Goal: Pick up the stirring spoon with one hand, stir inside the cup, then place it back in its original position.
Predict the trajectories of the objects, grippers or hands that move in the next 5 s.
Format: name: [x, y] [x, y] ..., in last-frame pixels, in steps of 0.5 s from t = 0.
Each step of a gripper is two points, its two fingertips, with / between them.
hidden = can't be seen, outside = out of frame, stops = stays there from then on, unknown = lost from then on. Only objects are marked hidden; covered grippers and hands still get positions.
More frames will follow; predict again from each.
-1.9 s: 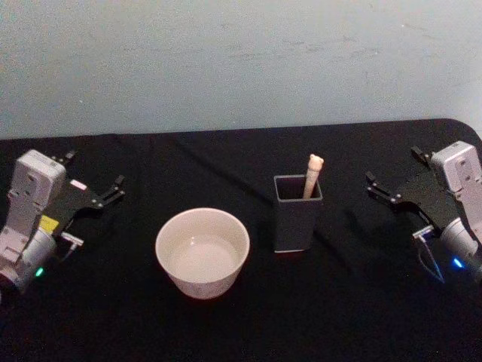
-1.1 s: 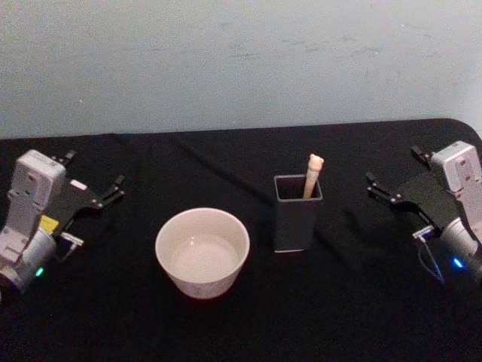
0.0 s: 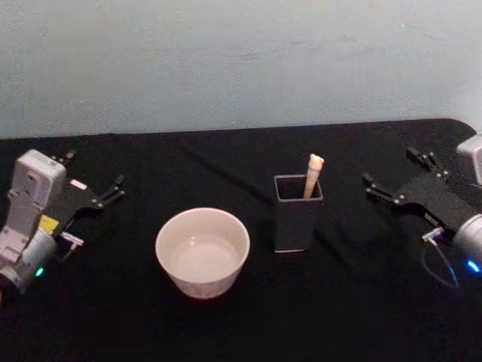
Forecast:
metal spoon with cream bear handle: [306, 199] [306, 199] [306, 199] [306, 199] [306, 199] [306, 199] [306, 198] [311, 197] [312, 197] [308, 198] [304, 189]
robot's right gripper: [369, 176]/[411, 152] [344, 201]/[381, 174] [319, 188]/[355, 164] [305, 176]/[341, 155] [300, 172]/[335, 152] [300, 172]/[336, 151] [306, 167]/[329, 154] [315, 163]/[323, 159] [315, 163]/[323, 159] [311, 165]/[319, 160] [309, 152]/[317, 147]

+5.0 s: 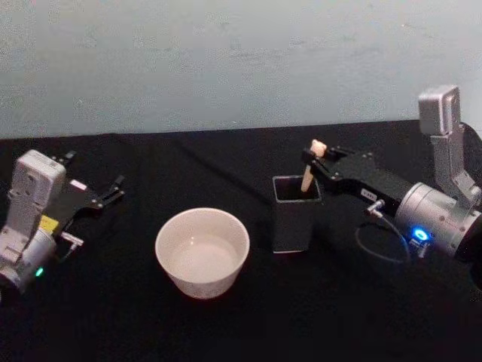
metal spoon with cream bear handle: [304, 189] [289, 169] [275, 149] [242, 155] [223, 201] [215, 232] [198, 231] [190, 218] [215, 219] [215, 242] [194, 239]
robot's right gripper: [309, 152]/[317, 147] [321, 114]/[330, 109] [317, 82]/[325, 78] [254, 113]/[262, 108] [223, 165]/[230, 158] [213, 199]/[219, 190] [191, 210]/[197, 202] [180, 187]/[187, 179] [207, 182]/[214, 174] [215, 214]/[221, 205] [189, 210]/[196, 201]

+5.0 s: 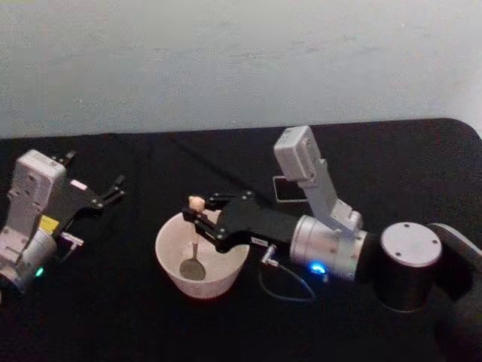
metal spoon with cream bear handle: [194, 239] [203, 221] [220, 219] [226, 230] [206, 237] [206, 218] [215, 208] [218, 230] [198, 236] [202, 232] [213, 227]
robot's right gripper: [189, 210]/[196, 201] [197, 186]/[204, 178] [219, 186]/[226, 179] [227, 198]/[234, 190] [199, 209]/[205, 201] [189, 182]/[196, 175] [211, 174]/[219, 167] [220, 197]/[227, 189] [195, 208]/[202, 200] [188, 187]/[196, 180] [207, 181]/[215, 174]

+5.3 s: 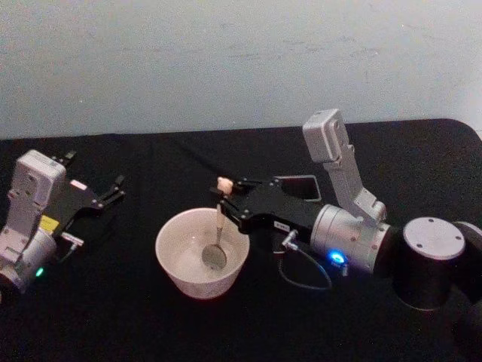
metal spoon with cream bear handle: [219, 224] [209, 229] [215, 211] [229, 177] [261, 150] [295, 131] [314, 140] [311, 162] [308, 174] [306, 186] [304, 196]
robot's right gripper: [216, 190]/[224, 183] [207, 196]/[215, 188] [214, 178]/[221, 171] [232, 140]/[240, 134] [266, 103]/[275, 99] [310, 90]/[319, 87] [328, 100]/[337, 96] [321, 128]/[329, 124] [314, 149]/[322, 145] [312, 158]/[320, 154] [310, 165]/[318, 161]

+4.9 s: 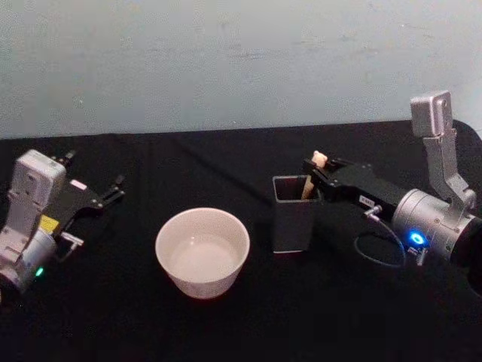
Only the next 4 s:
robot's right gripper: [310, 163]/[318, 160] [310, 166]/[318, 162] [307, 166]/[319, 161] [298, 170]/[326, 156] [320, 117]/[363, 103] [348, 153]/[393, 144] [345, 181]/[389, 171] stops

